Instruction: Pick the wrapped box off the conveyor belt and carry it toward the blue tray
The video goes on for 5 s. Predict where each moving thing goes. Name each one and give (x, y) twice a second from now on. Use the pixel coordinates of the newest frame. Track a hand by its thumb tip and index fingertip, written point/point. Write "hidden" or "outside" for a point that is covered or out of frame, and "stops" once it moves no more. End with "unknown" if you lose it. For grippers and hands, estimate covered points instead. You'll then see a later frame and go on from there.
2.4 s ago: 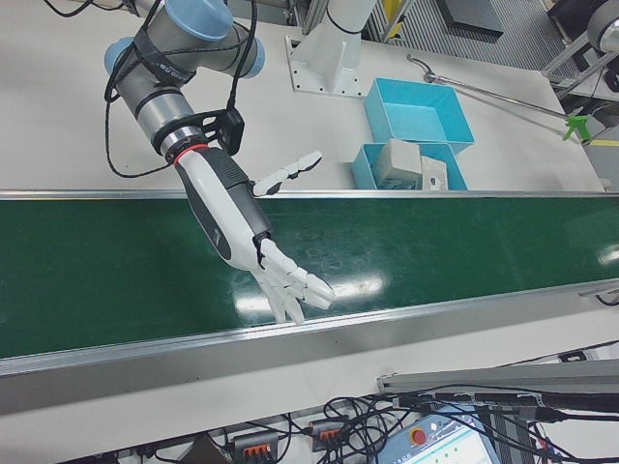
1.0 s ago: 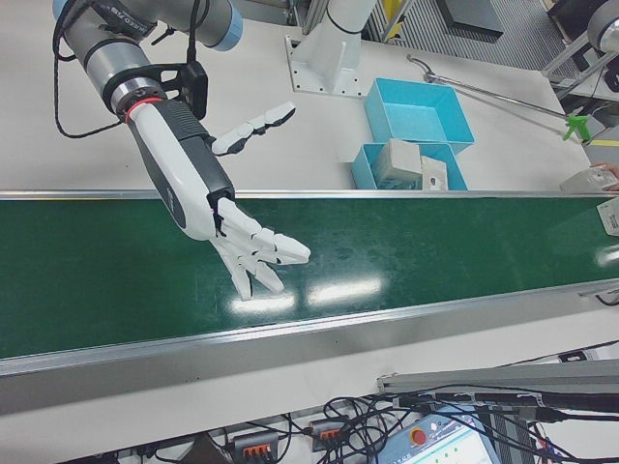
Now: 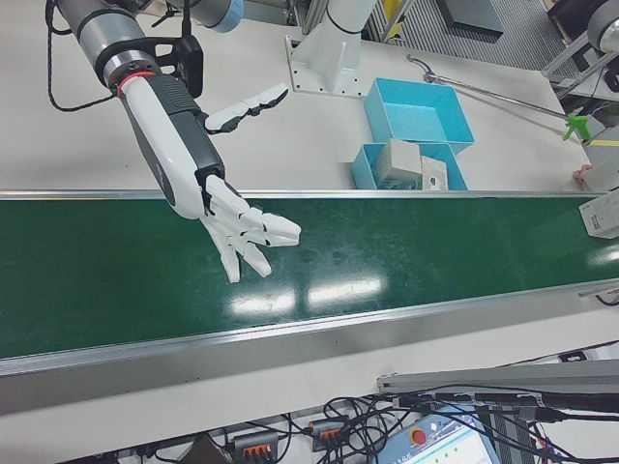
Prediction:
white wrapped box: (604, 215) (600, 213) (597, 211) (593, 210) (586, 209) (578, 209) (569, 209) (558, 209) (548, 210) (537, 210) (524, 210)
second white wrapped box: (604, 177) (605, 176) (606, 174) (607, 173) (591, 172) (597, 165) (606, 160) hidden hidden hidden hidden
white five-fingered robot hand: (286, 88)/(300, 230) (279, 85)/(290, 230) (272, 81)/(280, 231) (265, 78)/(271, 231) (272, 78)/(279, 229) (263, 79)/(268, 240) (266, 90)/(271, 245) (293, 110)/(303, 239) (320, 131)/(334, 233) (348, 143)/(365, 227) (378, 144)/(397, 222)
human hand: (583, 167)/(574, 176) (586, 170)/(577, 178) (588, 172)/(579, 180) (591, 175)/(581, 182) (607, 168)/(599, 167) (591, 164)/(589, 168) (574, 162)/(577, 172) outside outside outside outside

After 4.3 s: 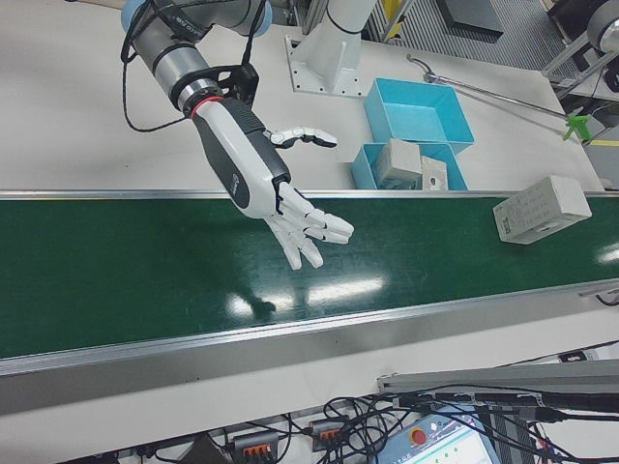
white wrapped box: (542, 210) (529, 210) (517, 210) (504, 210) (492, 210) (479, 210) (466, 211) (451, 211) (438, 209) (426, 205) (427, 187)
white five-fingered robot hand: (337, 143)/(353, 229) (366, 144)/(384, 224) (396, 145)/(415, 220) (398, 144)/(416, 228) (396, 147)/(415, 232) (394, 152)/(413, 233) (391, 157)/(411, 234) (390, 150)/(407, 242) (399, 154)/(416, 247) (414, 169)/(433, 247) (409, 160)/(434, 219)

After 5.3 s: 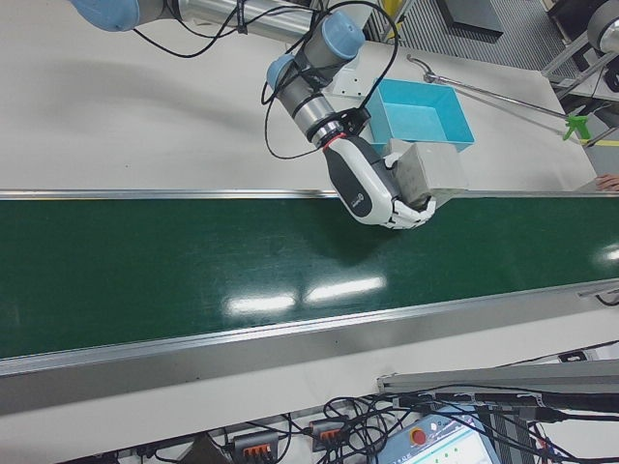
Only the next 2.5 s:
white wrapped box: (428, 175) (451, 155) (474, 134) (477, 128) (464, 135) (451, 142)
white five-fingered robot hand: (406, 155)/(434, 200) (429, 135)/(457, 182) (451, 115)/(480, 163) (460, 104)/(491, 157) (457, 101)/(493, 161) (455, 97)/(494, 166)

